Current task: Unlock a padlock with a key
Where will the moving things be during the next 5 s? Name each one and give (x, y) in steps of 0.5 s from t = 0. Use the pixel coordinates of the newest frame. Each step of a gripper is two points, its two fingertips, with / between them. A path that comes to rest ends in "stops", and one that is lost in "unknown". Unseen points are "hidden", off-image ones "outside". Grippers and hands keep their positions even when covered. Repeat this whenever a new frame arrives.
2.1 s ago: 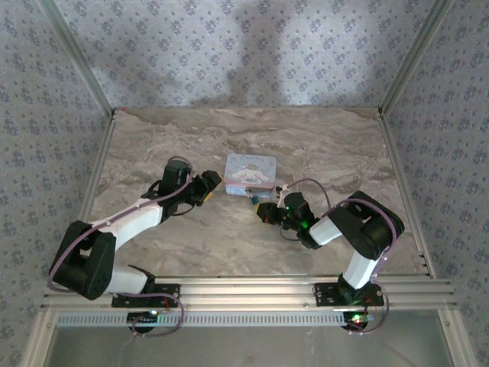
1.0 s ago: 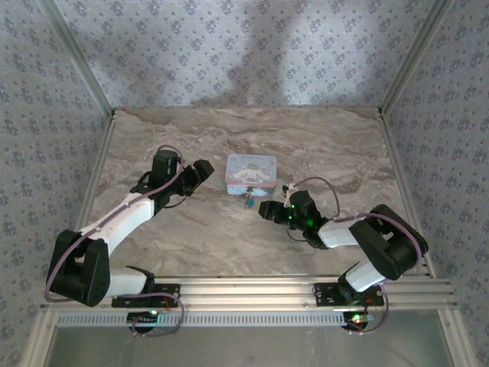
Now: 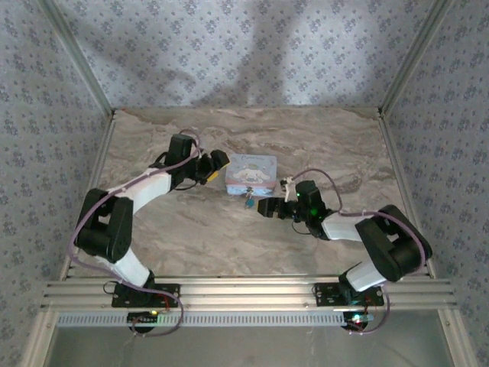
small teal padlock with key: (250, 201) (250, 201) (249, 200) (248, 199) (246, 199) (246, 197) (247, 196) (249, 193) stops
robot's left gripper: (217, 170)/(228, 159) (225, 176)/(237, 165) (225, 175)/(237, 165) (225, 176)/(237, 165) (225, 176)/(237, 166) (224, 179)/(236, 169) (224, 182)/(236, 172) (224, 182)/(236, 172) (224, 185)/(236, 176) stops
robot's right gripper: (256, 201)/(270, 201) (247, 200)/(259, 198) (243, 195)/(254, 193) (242, 194)/(251, 192) (247, 196)/(250, 195) (251, 194)/(252, 194) (258, 195)/(259, 195) (260, 196)/(265, 196) (261, 181)/(268, 181) (254, 190)/(263, 189) (249, 185)/(257, 185)

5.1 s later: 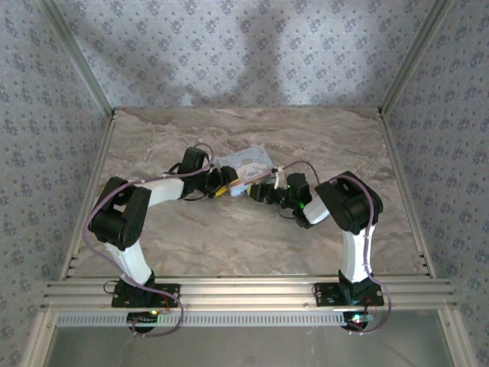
small teal padlock with key: (249, 190) (249, 190) (249, 190) (249, 190) (252, 190) (255, 190) (259, 188) (268, 186) (281, 192) (287, 215) (280, 239)
robot's left gripper: (226, 186)/(237, 176) (226, 186)/(237, 176) (226, 186)/(237, 176) (226, 186)/(237, 176) (226, 186)/(238, 176) (228, 190)/(240, 181) (227, 192)/(239, 182) (219, 188)/(234, 177) (182, 177)/(203, 167) (150, 184)/(173, 171) (149, 187)/(173, 174)
robot's right gripper: (248, 185)/(255, 184) (247, 185)/(253, 185) (249, 186)/(252, 185) (251, 186)/(252, 186) (254, 186)/(254, 186) (259, 185)/(259, 185) (261, 182)/(261, 182) (272, 182)/(272, 182) (286, 179)/(286, 179) (287, 218)/(287, 218) (276, 229)/(276, 228)

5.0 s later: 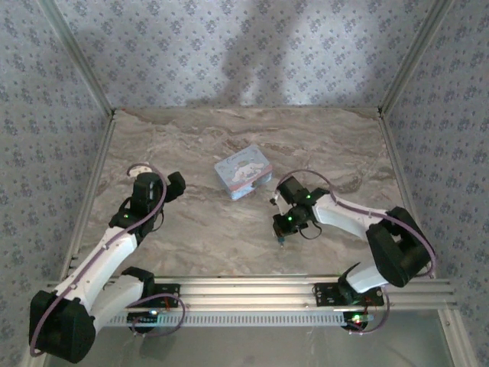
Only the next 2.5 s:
robot's left gripper: (149, 186)/(173, 174) (149, 182)/(173, 170) (133, 168)/(160, 158) (128, 178)/(155, 170) (134, 176)/(161, 172) (133, 178)/(159, 173)
robot's right gripper: (277, 229)/(277, 229) (271, 219)/(279, 217) (309, 173)/(332, 172) (332, 180)/(359, 183) (331, 175)/(357, 178) (327, 171)/(354, 173)

